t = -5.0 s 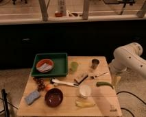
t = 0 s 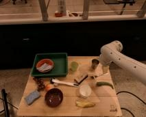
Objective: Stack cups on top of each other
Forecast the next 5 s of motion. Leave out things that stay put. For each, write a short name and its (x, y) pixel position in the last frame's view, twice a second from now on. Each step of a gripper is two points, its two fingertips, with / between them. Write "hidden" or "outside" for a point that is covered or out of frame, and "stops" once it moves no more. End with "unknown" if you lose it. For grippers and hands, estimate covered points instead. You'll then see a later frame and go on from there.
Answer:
robot's right gripper: (104, 74)/(97, 61) (104, 73)/(97, 60) (105, 72)/(97, 60) (105, 71)/(96, 59) (105, 70)/(96, 59) (105, 70)/(96, 59) (105, 70)/(96, 59) (103, 70)/(94, 60) (101, 70)/(92, 60) (100, 70)/(91, 61) (97, 68)/(92, 63)

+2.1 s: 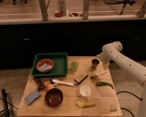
small metal cup: (95, 64) (95, 64) (95, 64) (95, 64) (95, 64) (95, 64) (95, 64) (94, 65) (94, 66) (94, 67) (93, 68)
robot's right gripper: (105, 70)/(96, 59) (105, 70)/(96, 59) (105, 70)/(96, 59) (103, 70)/(94, 60) (101, 70)/(92, 60) (100, 70)/(91, 61) (97, 68)/(93, 64) (95, 66)/(95, 66) (95, 65)/(95, 64) (94, 63)/(93, 63) (95, 64)/(94, 63)

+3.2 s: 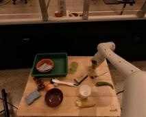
small metal cup: (94, 64) (94, 65) (94, 66) (94, 67) (93, 68) (93, 69) (93, 70) (92, 71) (92, 72) (92, 73) (87, 70)
robot's right gripper: (96, 67)/(94, 65) (95, 66)/(95, 66) (95, 64)/(94, 63) (94, 63)/(93, 63) (94, 64)/(93, 63) (93, 65)/(92, 64) (91, 66)/(90, 65) (91, 68)/(90, 68) (91, 71)/(90, 70) (91, 73)/(90, 73) (84, 70)/(83, 69)

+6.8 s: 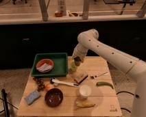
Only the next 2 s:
small metal cup: (77, 61) (76, 59) (74, 60) (74, 61) (74, 62)
robot's right gripper: (76, 62)/(75, 62) (75, 60)/(74, 60) (73, 61)/(72, 60) (73, 61)/(72, 61) (74, 62)/(71, 61)

